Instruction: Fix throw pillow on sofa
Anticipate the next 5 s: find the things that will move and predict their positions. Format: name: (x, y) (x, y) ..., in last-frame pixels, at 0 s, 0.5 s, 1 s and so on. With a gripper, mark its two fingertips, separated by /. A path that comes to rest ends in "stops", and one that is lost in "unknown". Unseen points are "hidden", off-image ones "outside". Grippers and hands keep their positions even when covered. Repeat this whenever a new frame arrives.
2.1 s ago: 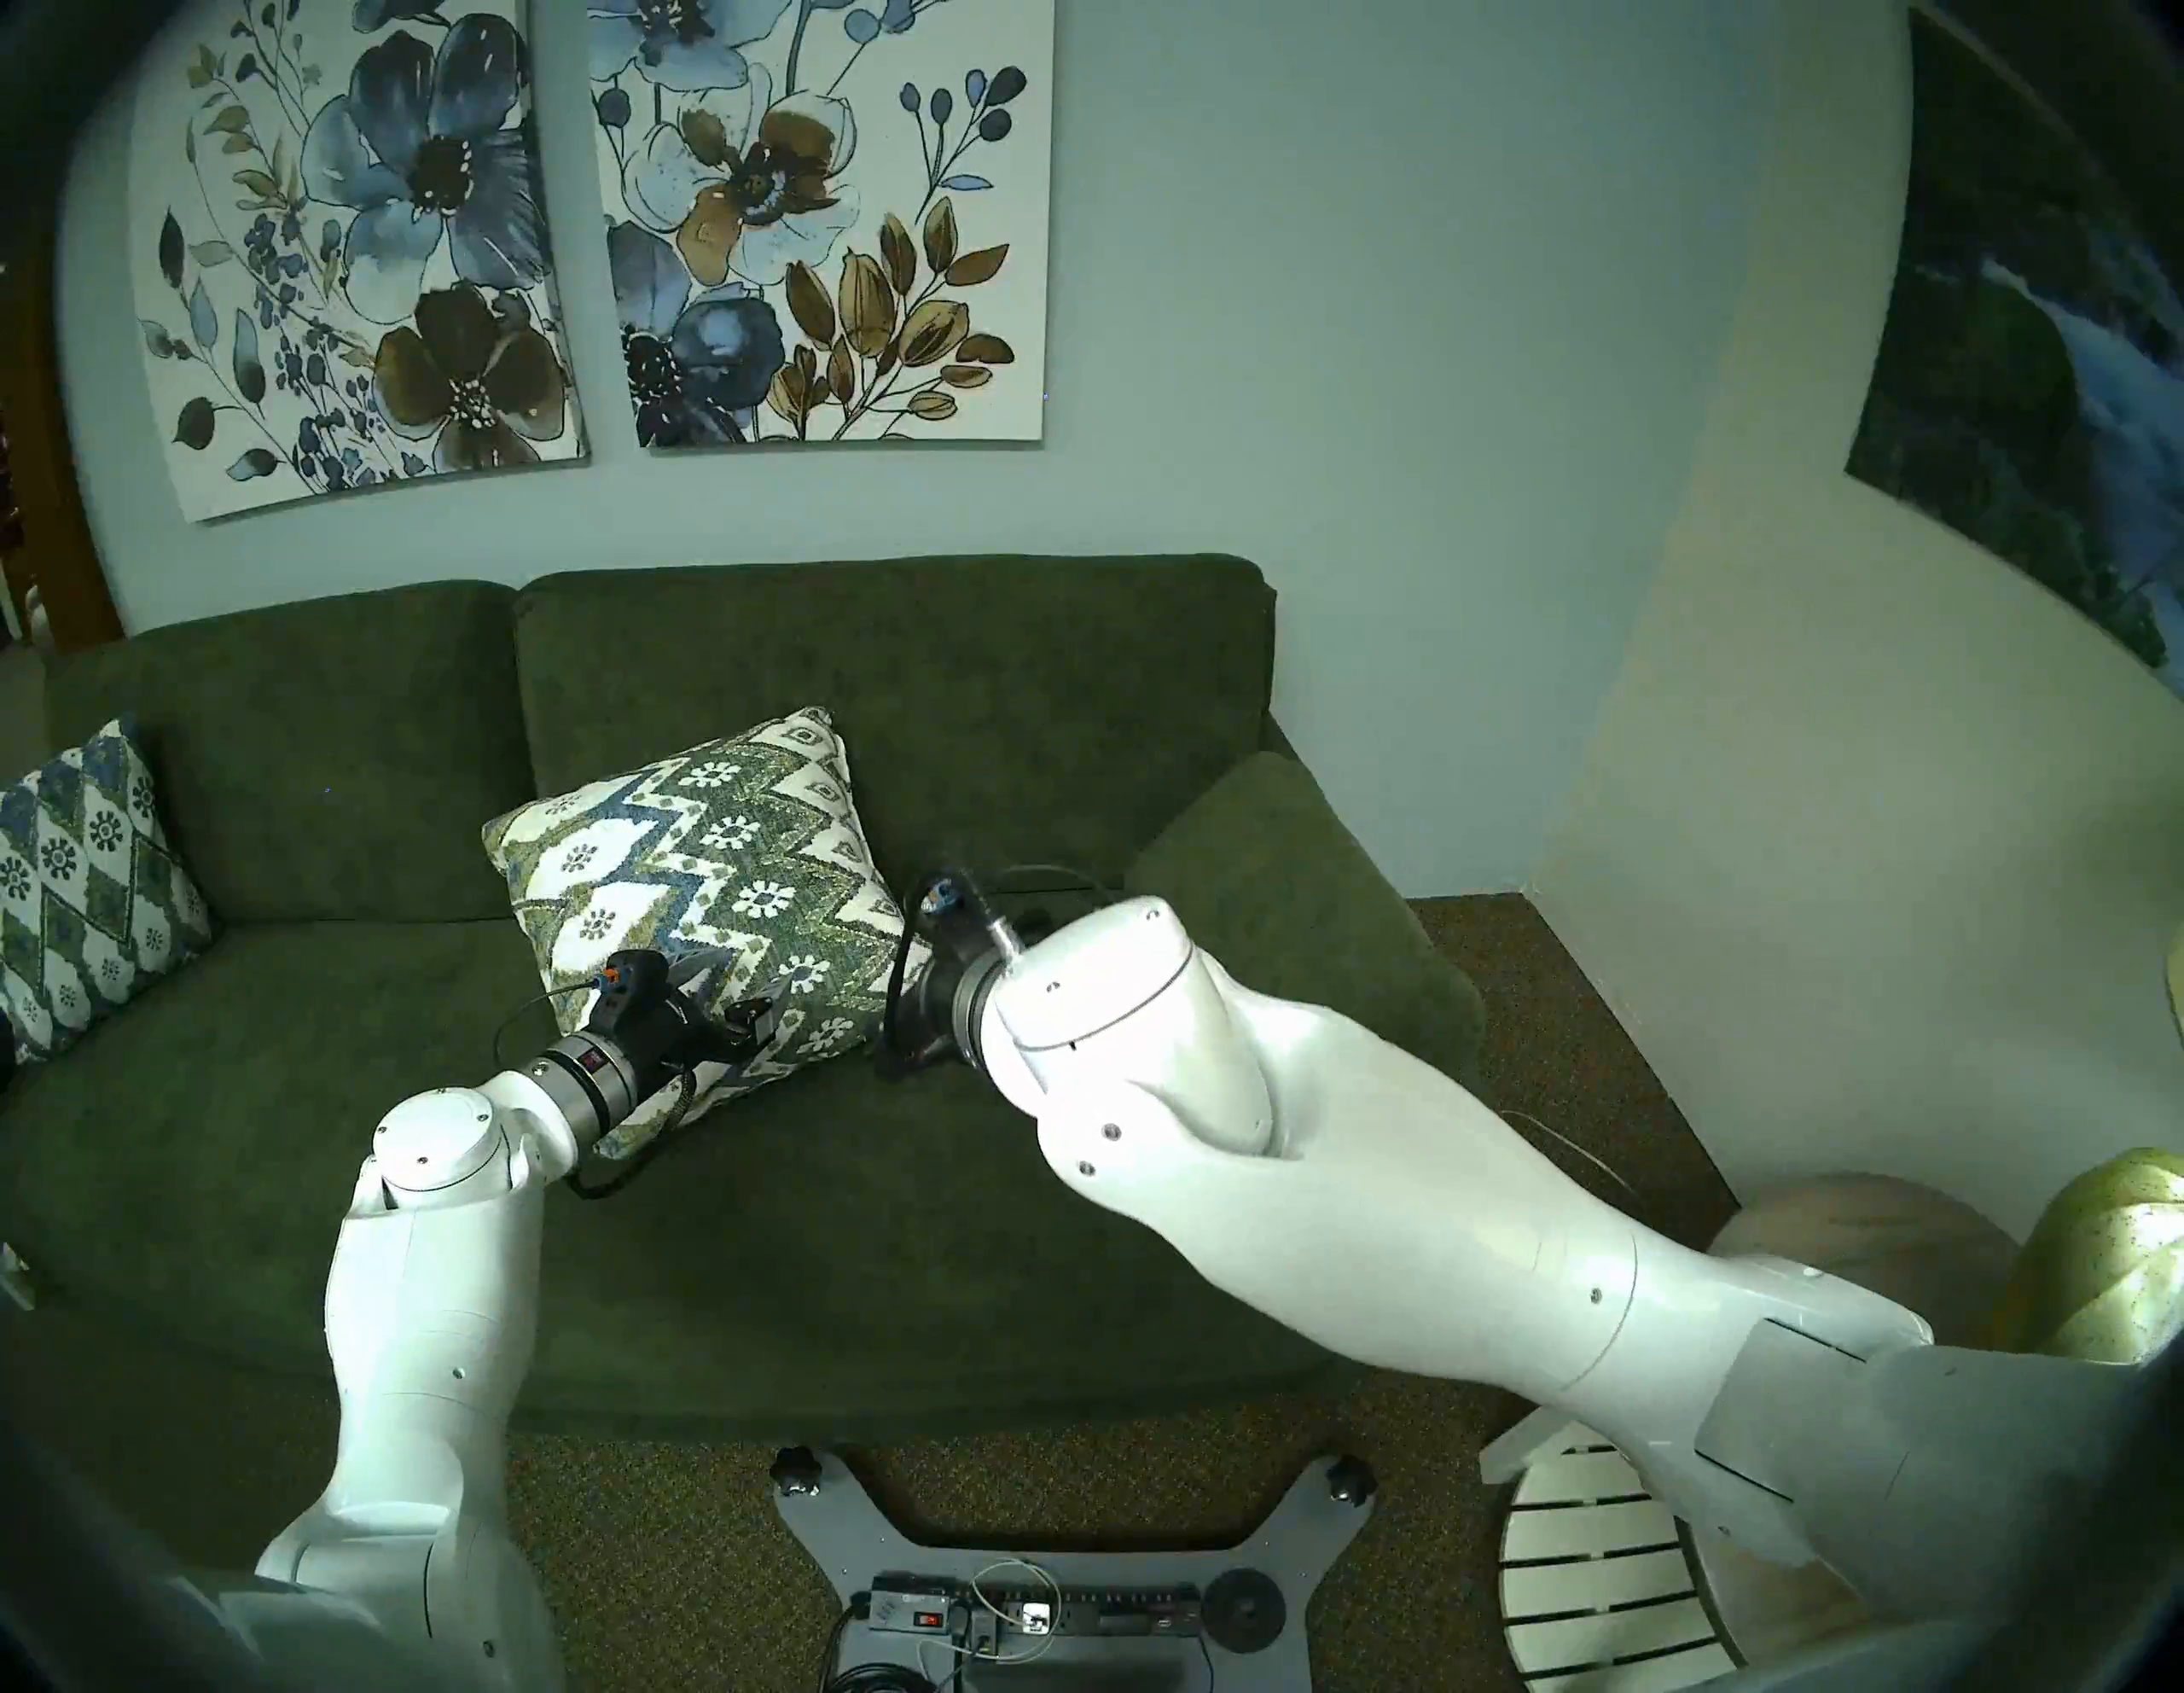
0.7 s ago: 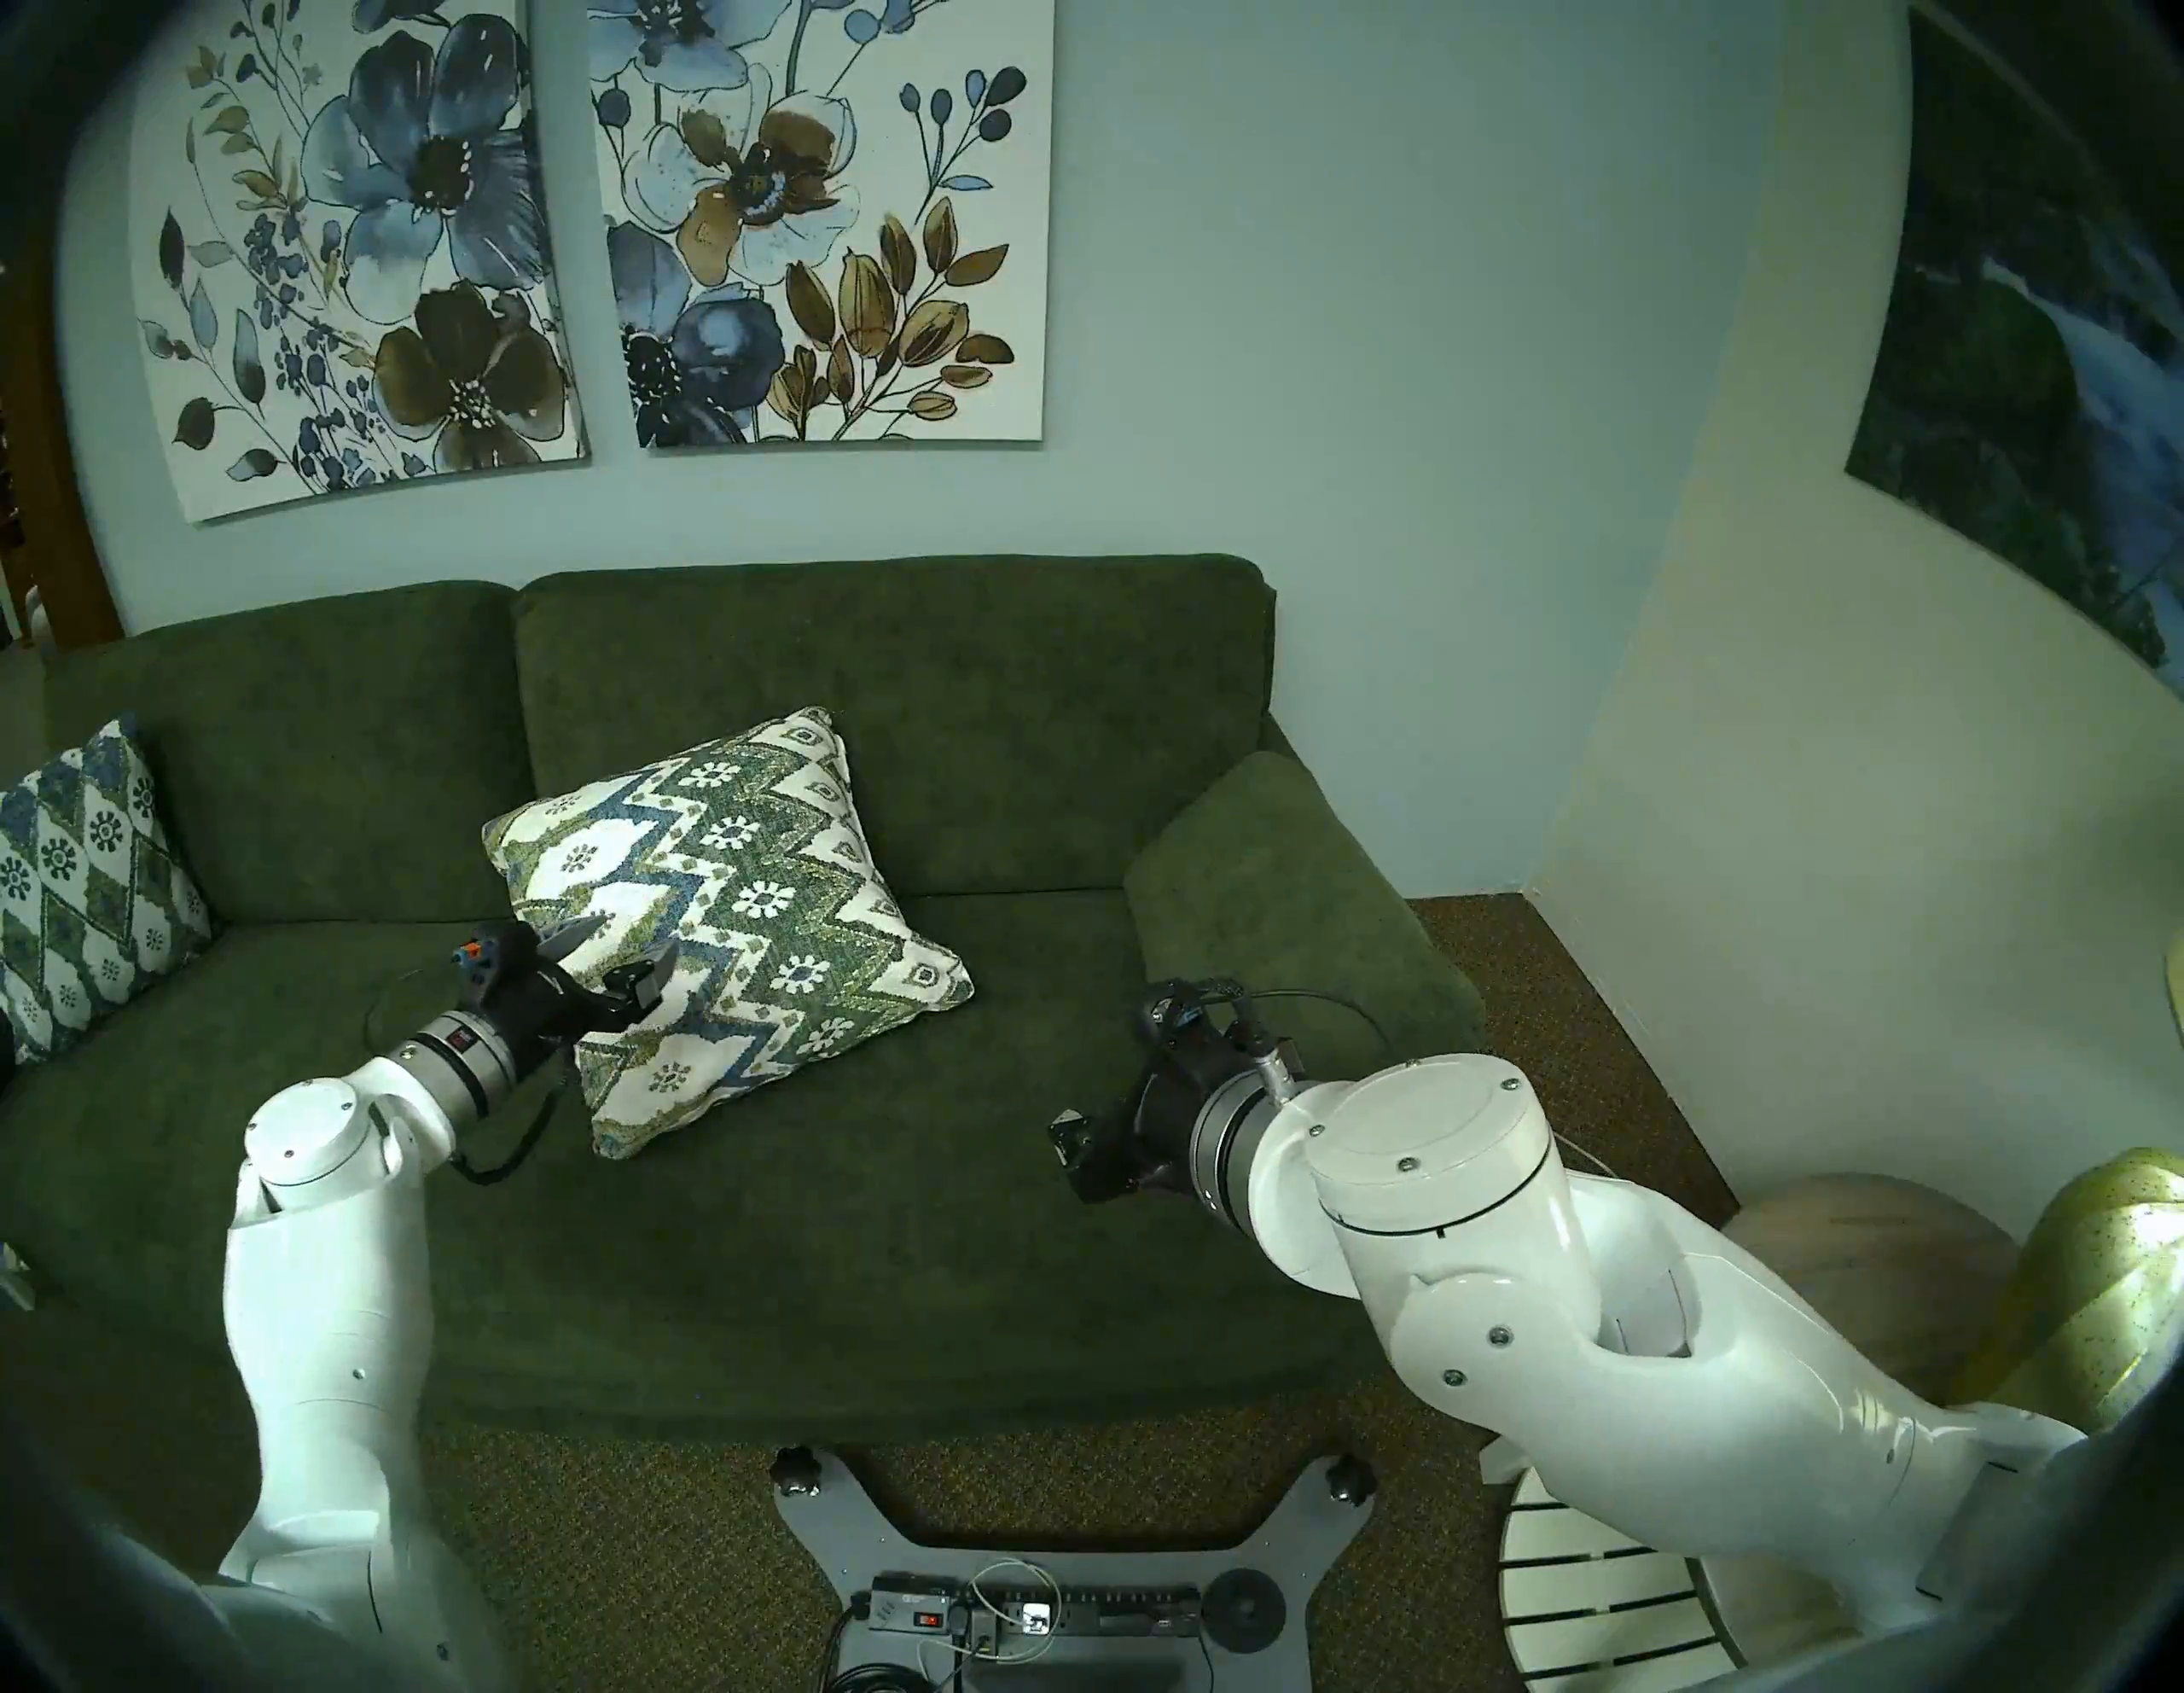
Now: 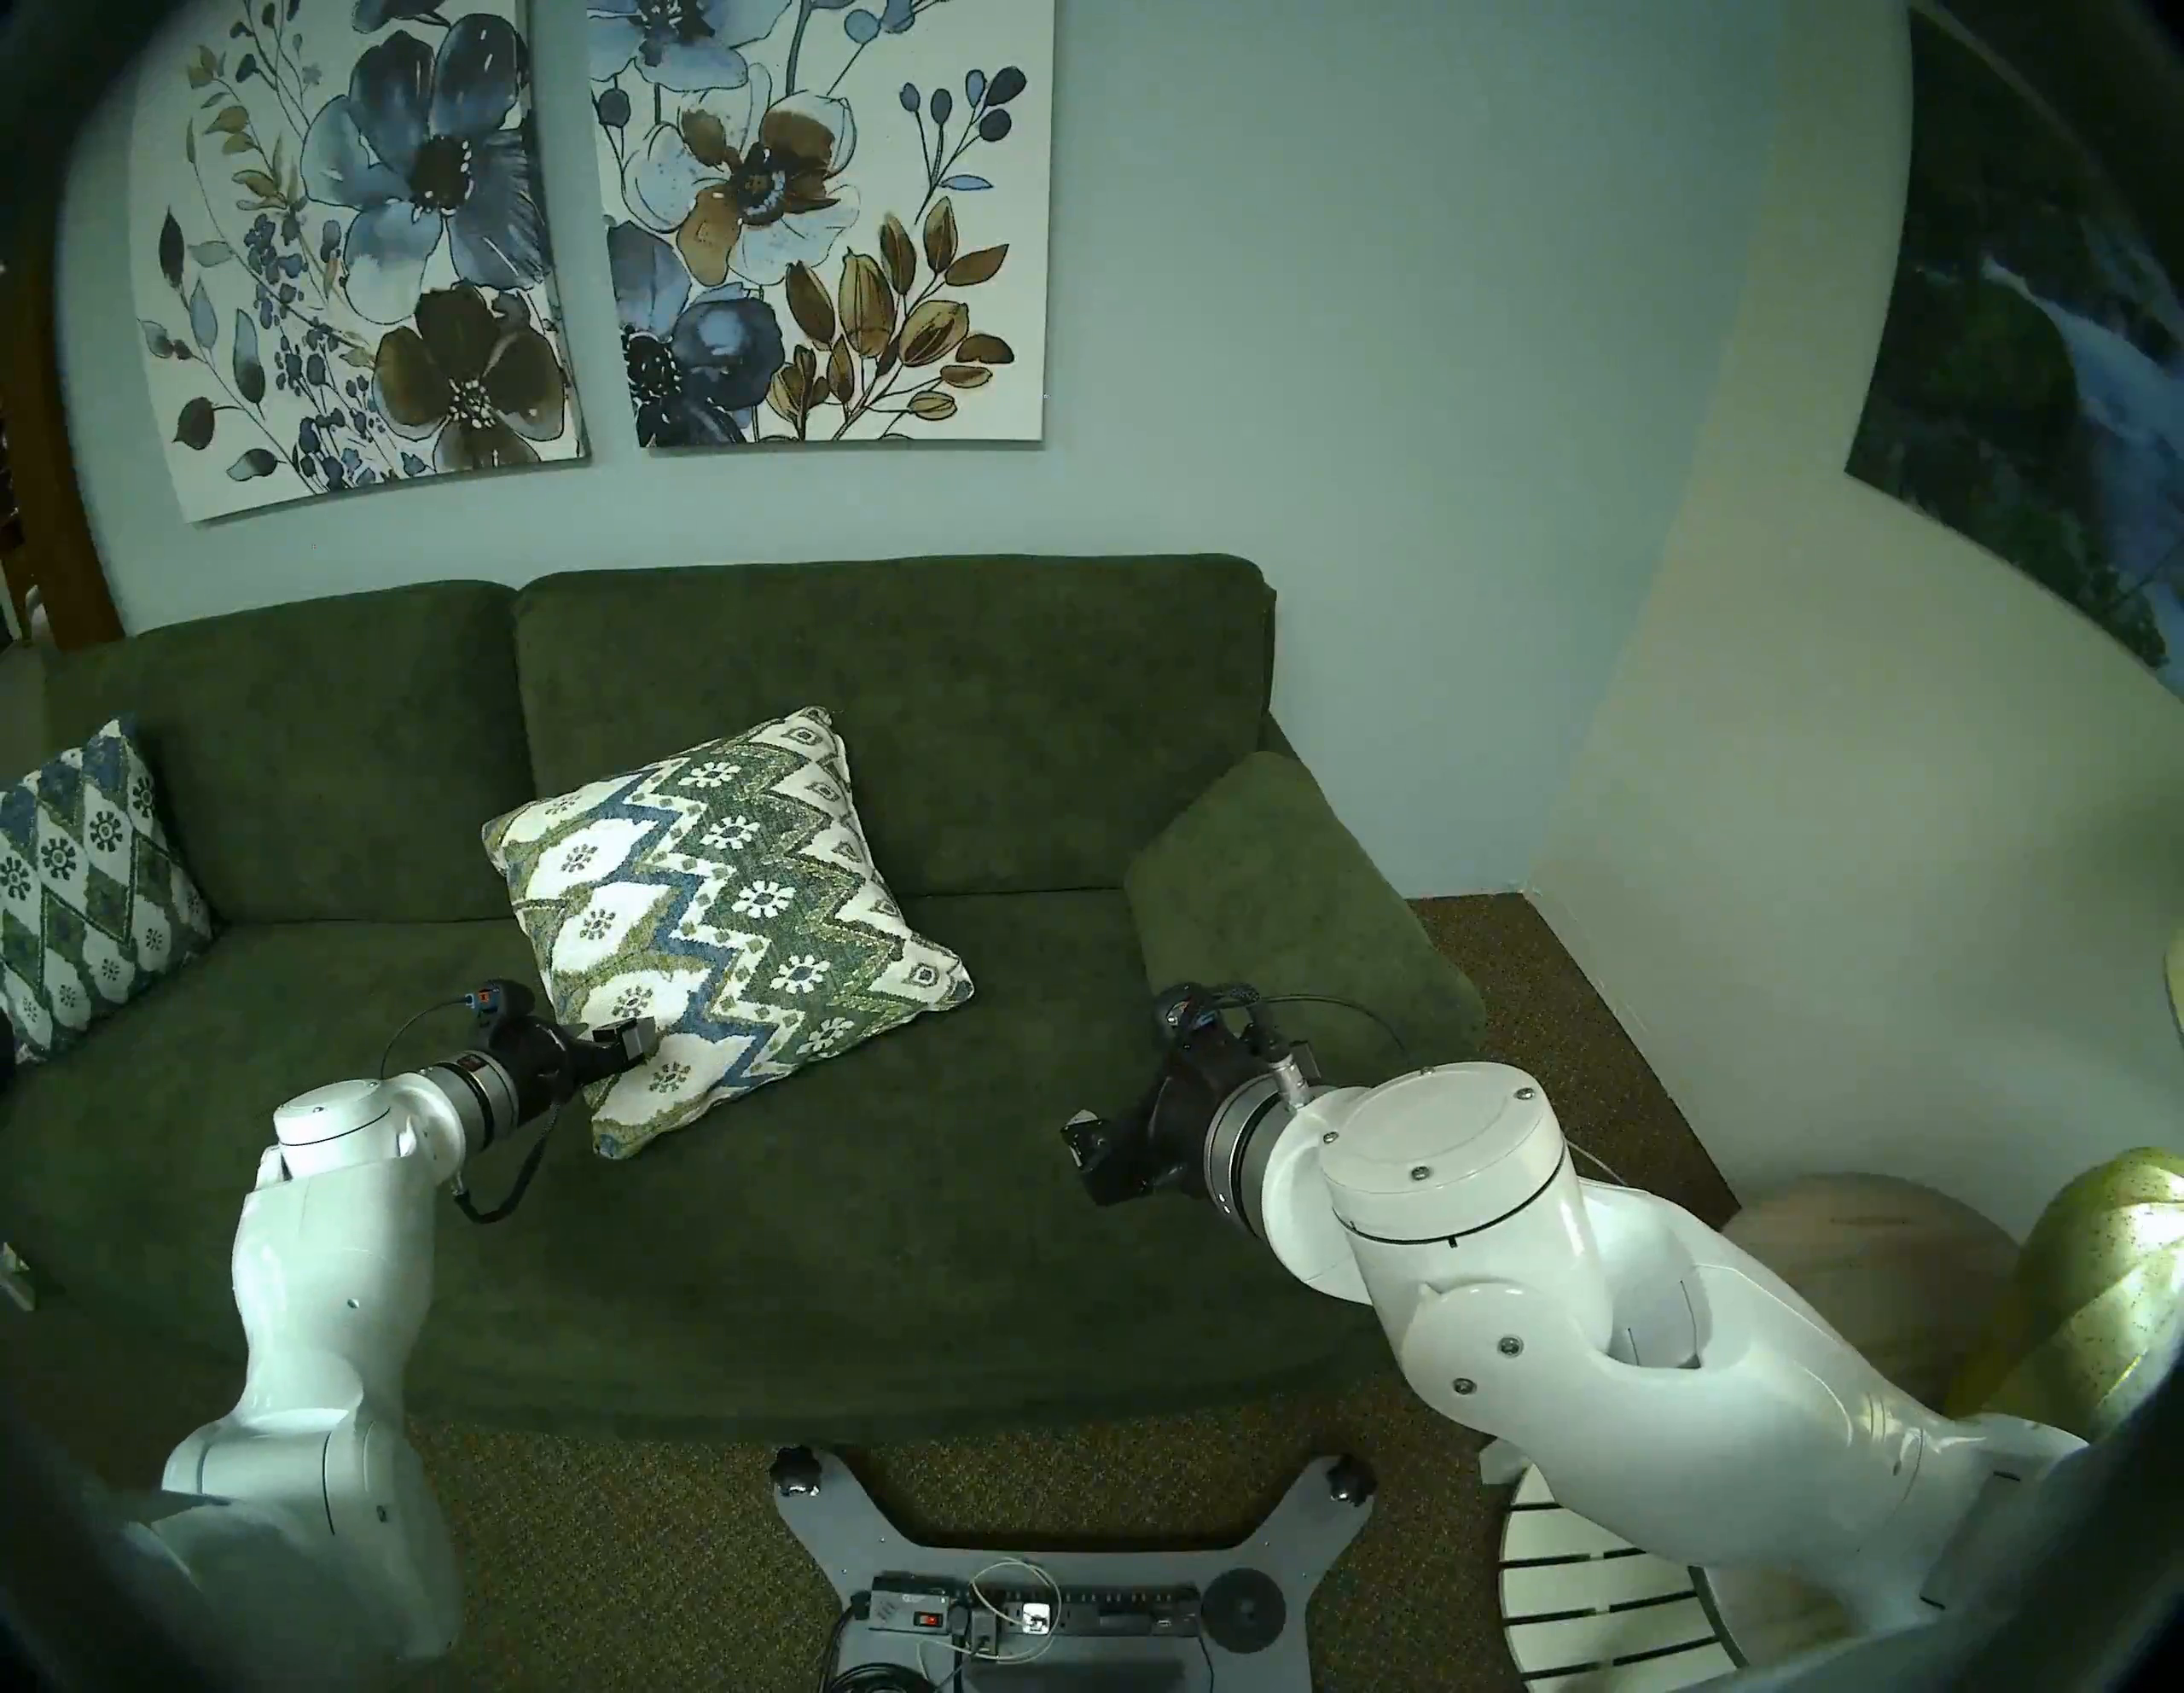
patterned throw pillow: (710, 922) (714, 921) (718, 917) (729, 907) (756, 888) (811, 857) (923, 889) (1041, 942) (1017, 973) (1017, 1000) (1020, 1014)
robot's left gripper: (557, 1034)/(625, 1028) (578, 1041)/(648, 1029) (616, 1032)/(689, 1024) (675, 1000)/(677, 1000) (719, 921)/(722, 921) (848, 835)/(850, 835) (935, 710)/(937, 711) (992, 751)/(994, 752) (965, 811)/(968, 812) (964, 869)/(966, 870) (969, 895)/(971, 895)
robot's right gripper: (1217, 1071)/(1112, 1131) (1223, 1067)/(1117, 1127) (1226, 1067)/(1121, 1127) (1226, 1065)/(1121, 1125) (1222, 1065)/(1117, 1125) (1221, 1065)/(1115, 1125) (1220, 1064)/(1114, 1124) (1218, 1060)/(1112, 1119) (1207, 1072)/(1099, 1130) (1204, 1072)/(1096, 1129) (1216, 1013)/(1105, 1073)

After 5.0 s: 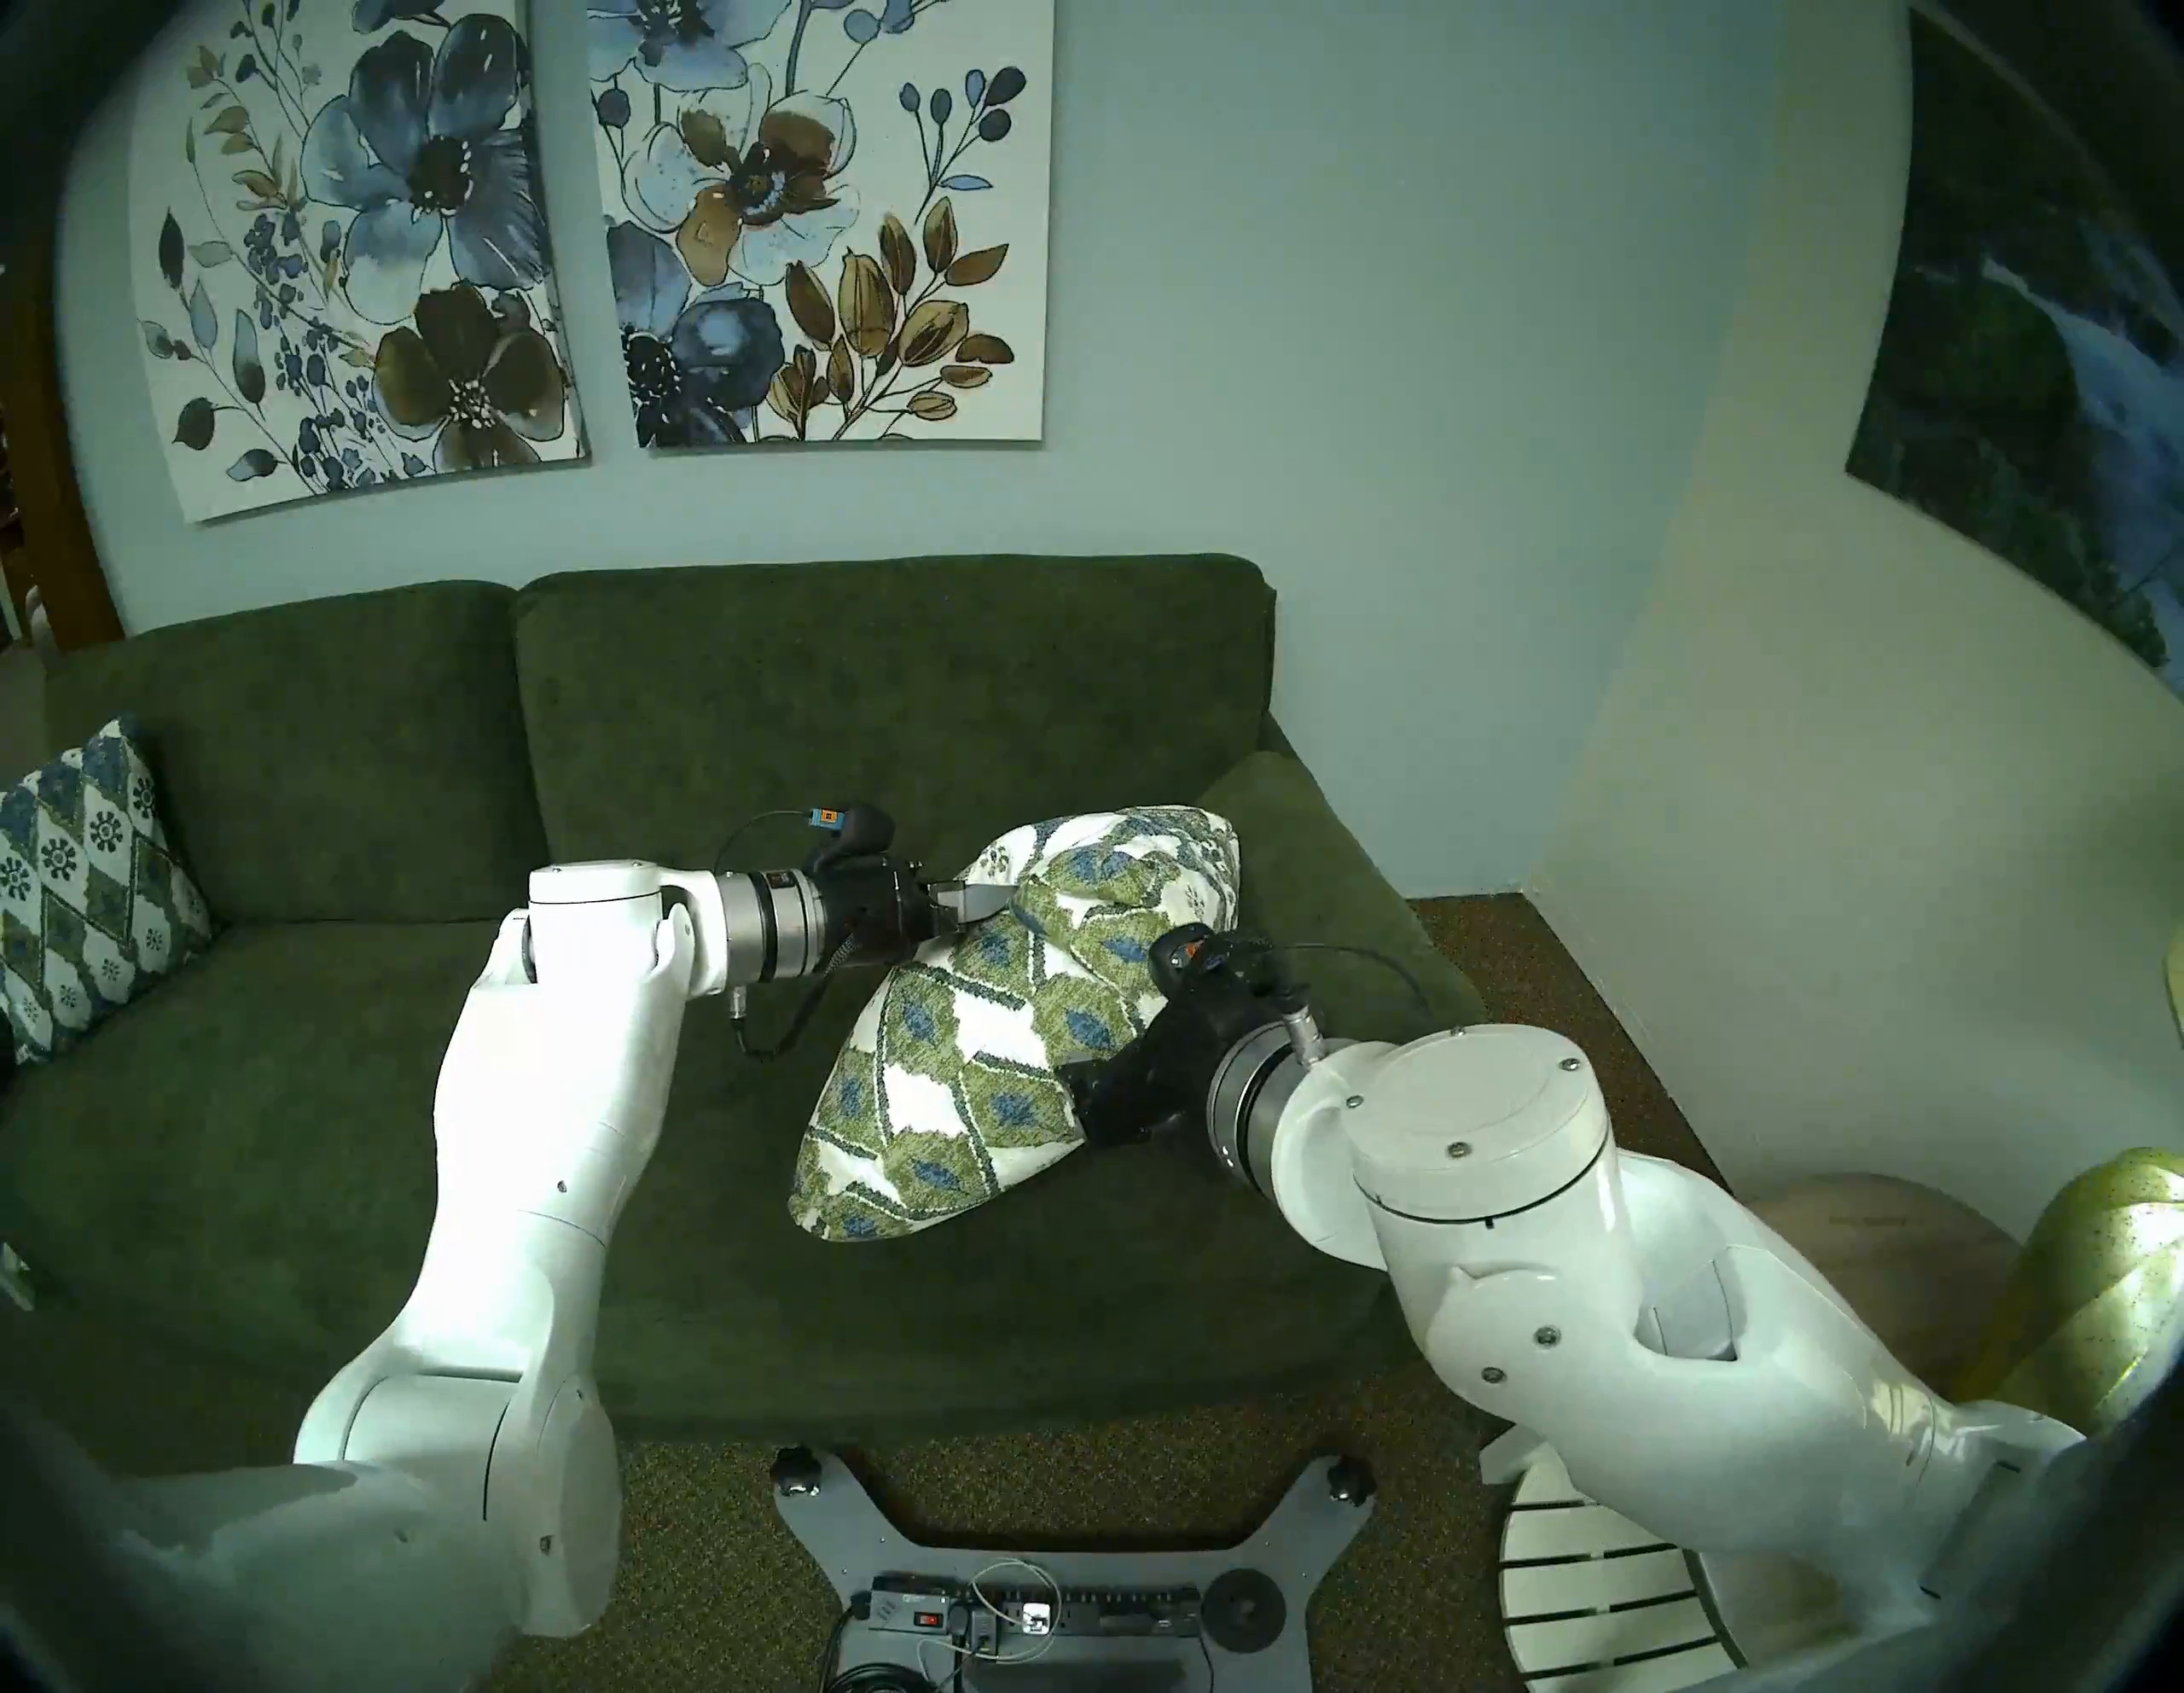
patterned throw pillow: (1020, 1014) (1010, 1007) (996, 1003) (985, 1000) (980, 1001) (976, 1005) stops
robot's left gripper: (969, 895)/(971, 895) (954, 889)/(956, 889) (937, 885)/(939, 885) (918, 881)/(919, 882) (912, 886)/(913, 886) (922, 892)/(924, 892) (919, 900)/(920, 900) stops
robot's right gripper: (1216, 1013)/(1105, 1073) (1232, 952)/(1125, 1016) (1246, 897)/(1144, 953) (1219, 841)/(1120, 894) (1151, 845)/(1059, 902) (1096, 896)/(1012, 980) (1100, 886)/(1016, 971) (1116, 872)/(1030, 960) (1114, 891)/(1031, 976) stops

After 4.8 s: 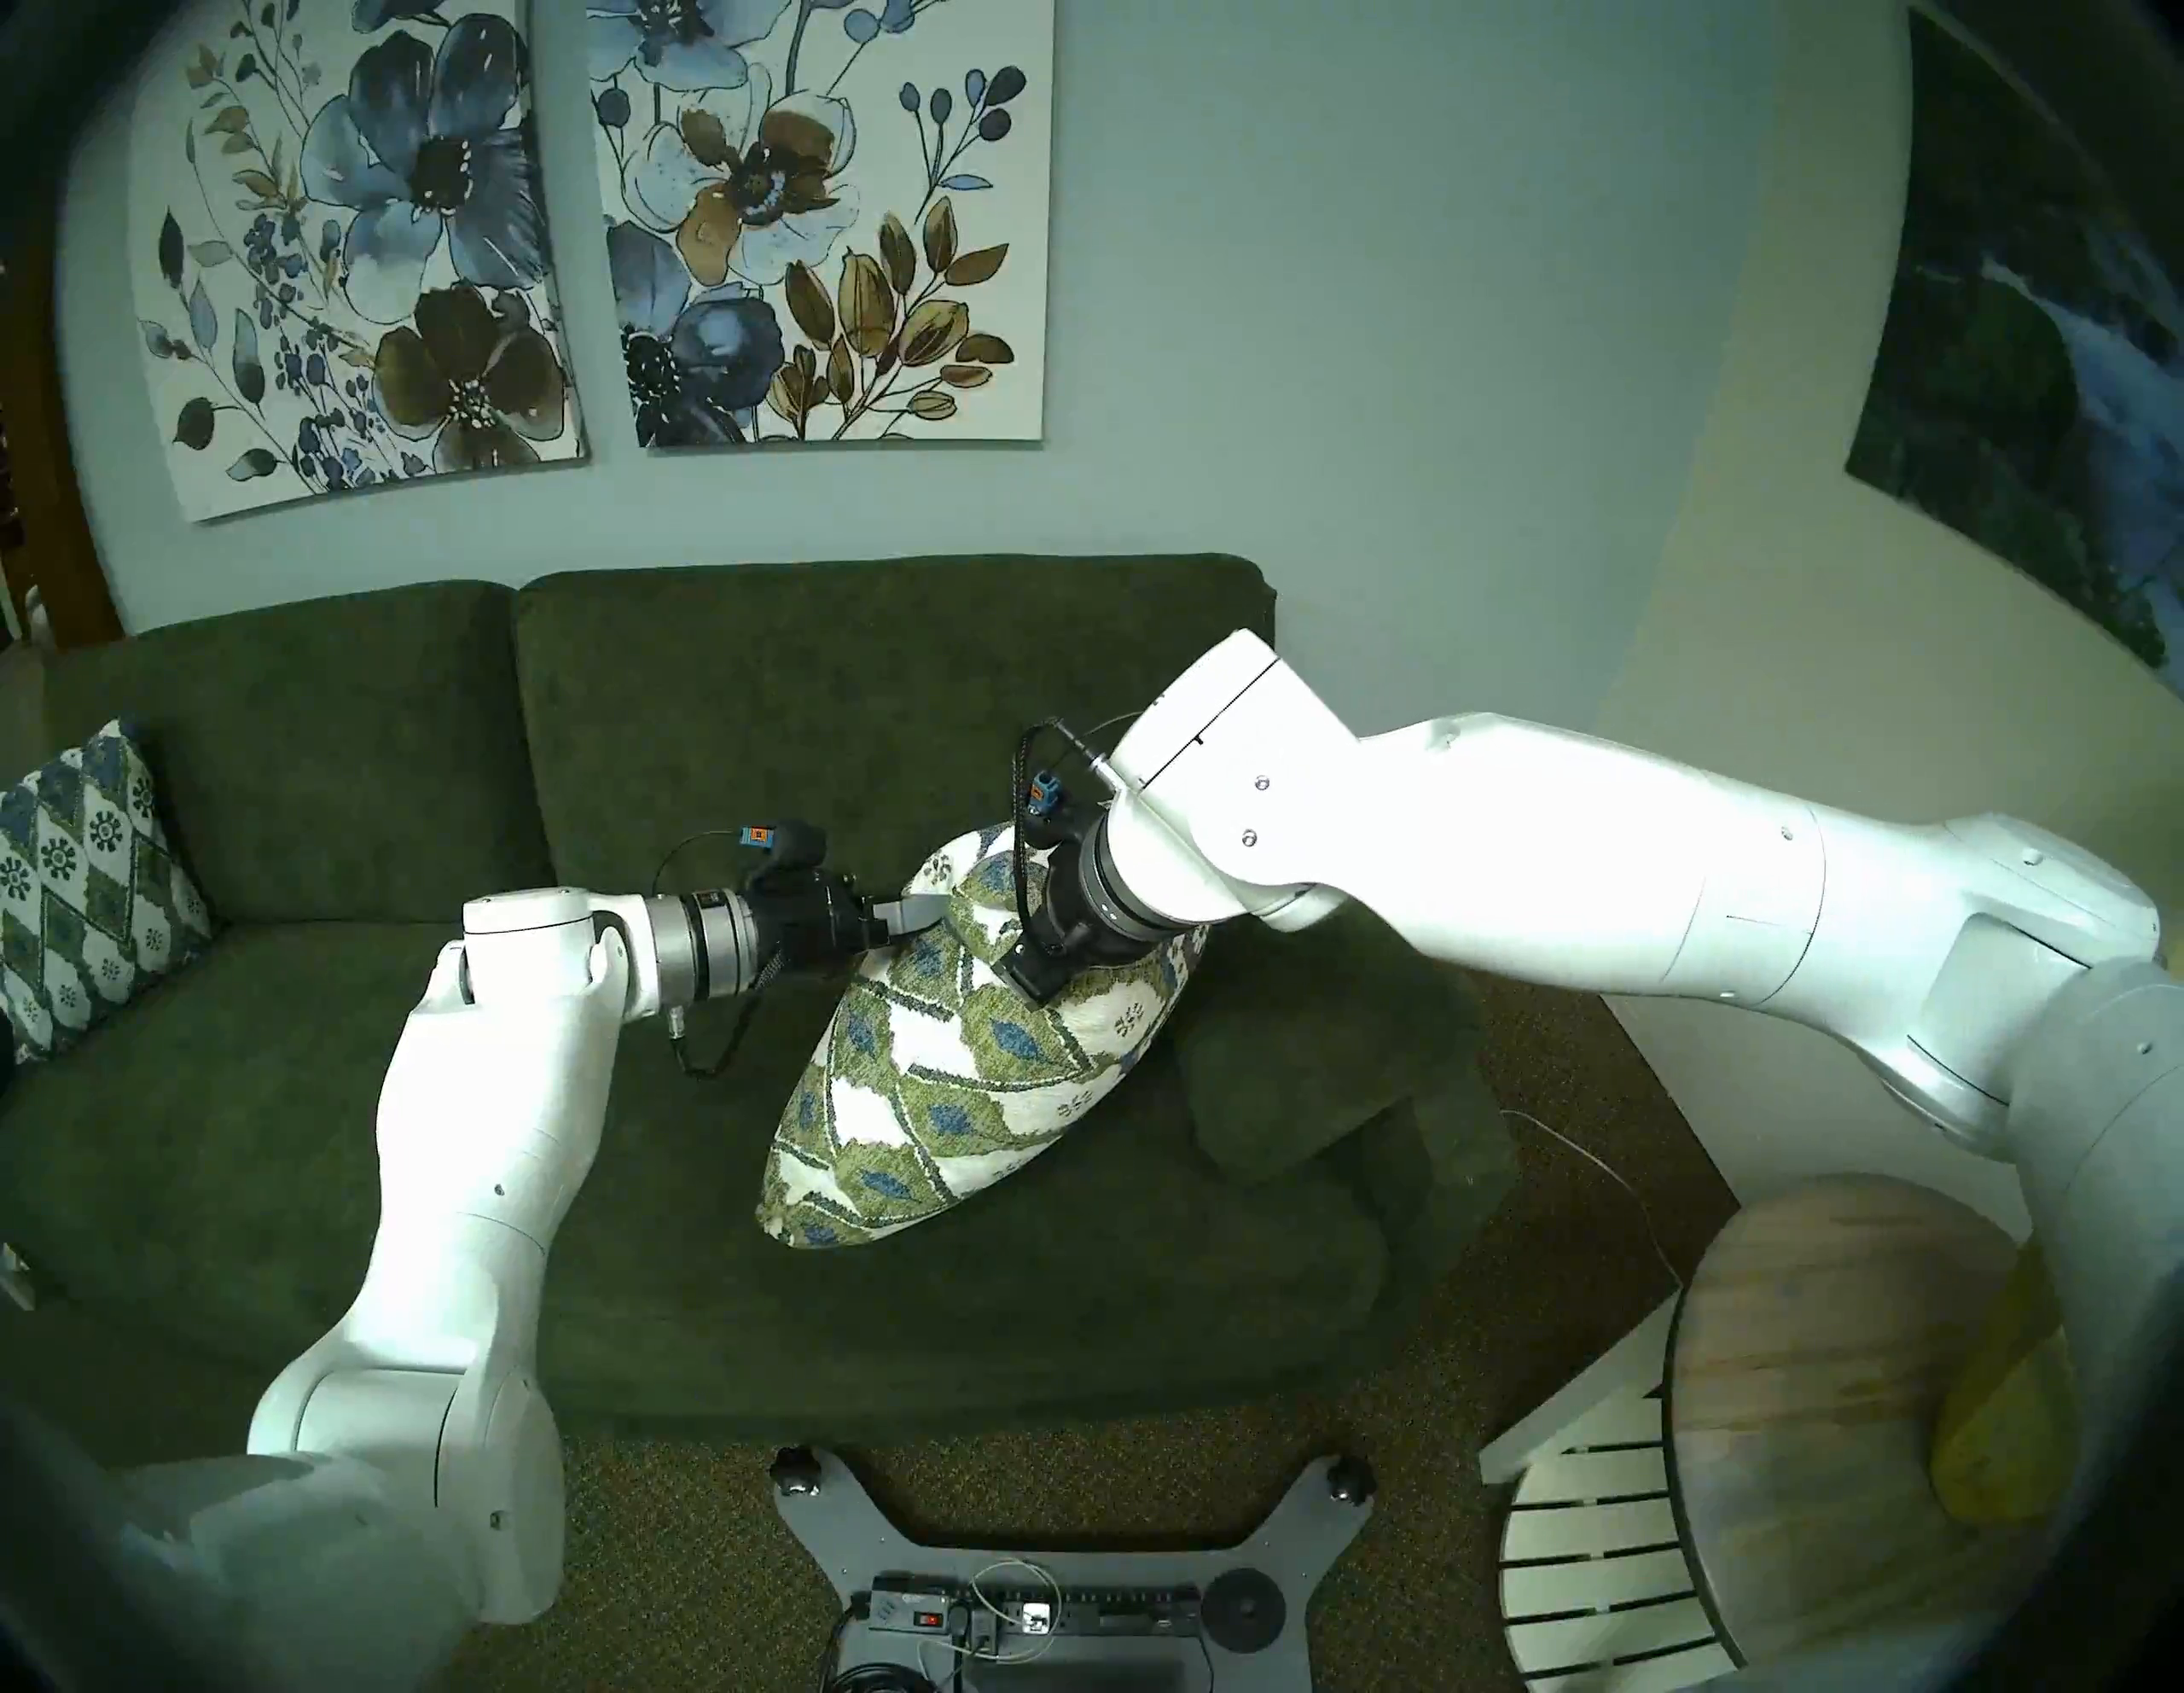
patterned throw pillow: (983, 1021) (976, 1021) (973, 1021) (992, 984) (999, 938) (992, 868) (1008, 831) (1013, 811) (1010, 799) (1006, 770) (942, 738)
robot's left gripper: (909, 905)/(910, 905) (904, 908)/(905, 908) (811, 896)/(840, 900) (614, 911)/(640, 903) (595, 963)/(623, 979) (601, 984)/(629, 1015) stops
robot's right gripper: (1117, 887)/(1039, 963) (1076, 926)/(1074, 928) (1075, 928)/(1073, 931) (1102, 876)/(1100, 879) (1118, 800)/(1116, 802) (1094, 686)/(1092, 687) (1059, 588)/(1057, 590) (1052, 564)/(1050, 566) (1025, 548)/(1023, 549) (1032, 518)/(1029, 520) (912, 430)/(910, 431)

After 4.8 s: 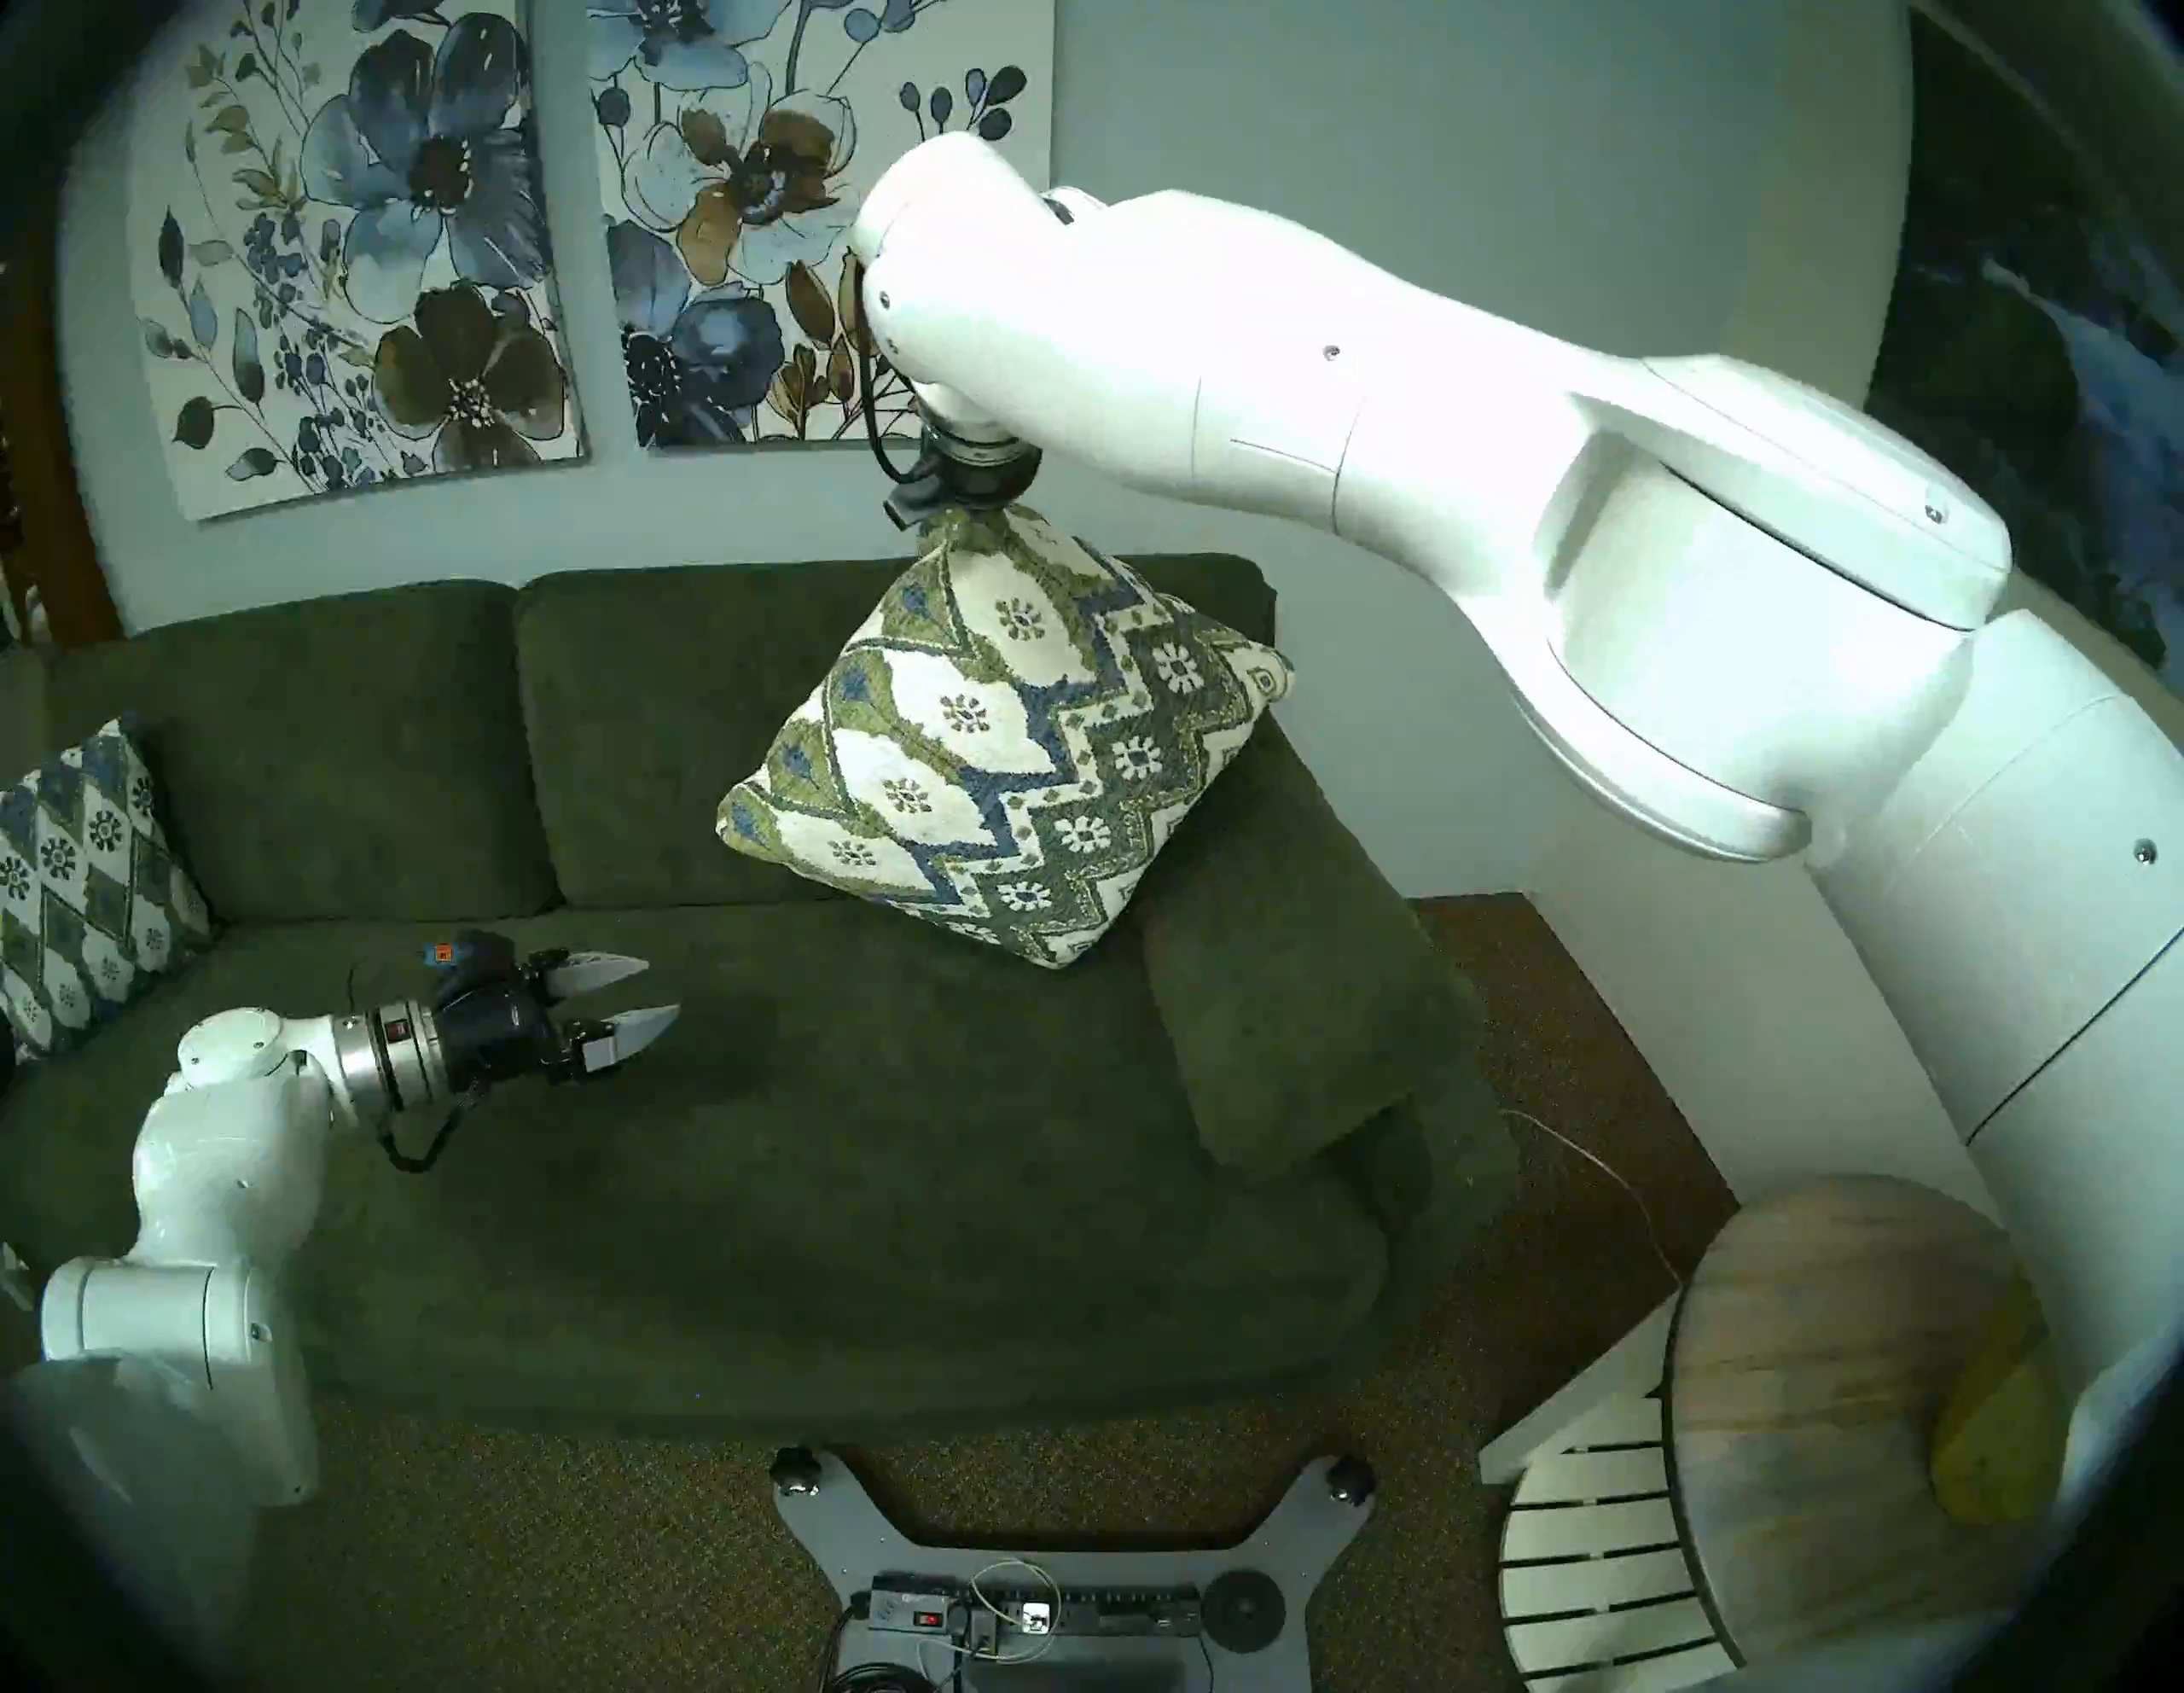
patterned throw pillow: (1000, 737) (856, 740) (844, 751) (827, 811) (850, 855) (971, 877) (1062, 896) stops
robot's right gripper: (970, 466)/(968, 468) (856, 394)/(854, 396) (821, 435)/(819, 438) (808, 473)/(806, 476) (877, 528)/(874, 531) (995, 563)/(993, 566) (1140, 624)/(1138, 626) (1166, 628)/(1164, 630) (1168, 610)/(1165, 611) (1162, 624)/(1149, 630) (1197, 617)/(1110, 651)

